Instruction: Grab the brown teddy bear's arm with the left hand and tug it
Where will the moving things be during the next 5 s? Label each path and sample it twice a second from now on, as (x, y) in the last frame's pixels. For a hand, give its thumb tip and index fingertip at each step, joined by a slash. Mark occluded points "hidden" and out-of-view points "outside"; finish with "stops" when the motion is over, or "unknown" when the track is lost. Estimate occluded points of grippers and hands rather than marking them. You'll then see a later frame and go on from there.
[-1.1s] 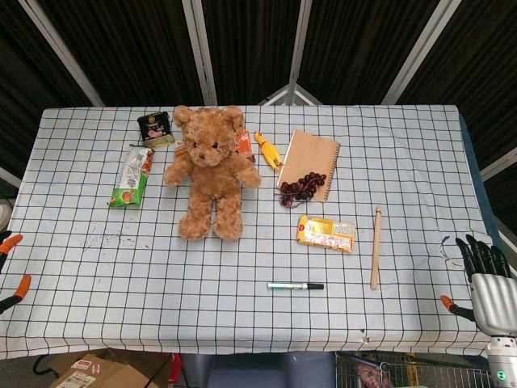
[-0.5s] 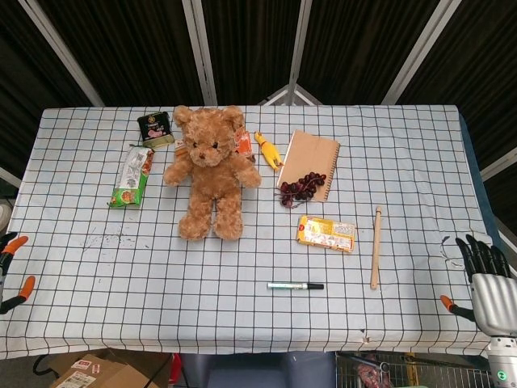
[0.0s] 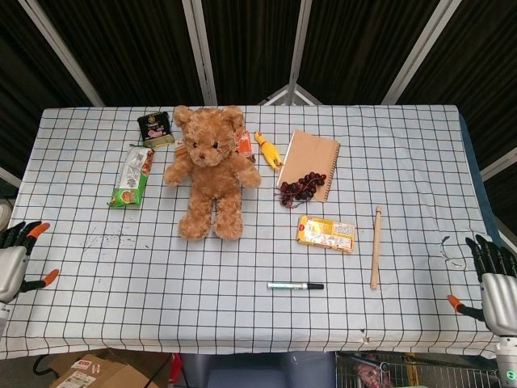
left robot hand: (58, 270)/(49, 224) (122, 234)/(117, 191) (152, 203)/(144, 167) (181, 194)/(172, 160) (190, 188)/(181, 158) (187, 183)/(180, 160) (182, 179)/(178, 160) (177, 177)/(174, 162) (176, 177)/(174, 163) (175, 176)/(173, 163) (179, 179)/(177, 157)
right robot hand: (449, 295)/(467, 238) (454, 293)/(473, 238) (463, 291)/(484, 237) (462, 291)/(483, 237) (461, 291)/(483, 237) (461, 291)/(482, 237) (460, 292)/(480, 238) (460, 292)/(480, 238) (458, 292)/(478, 238) stops

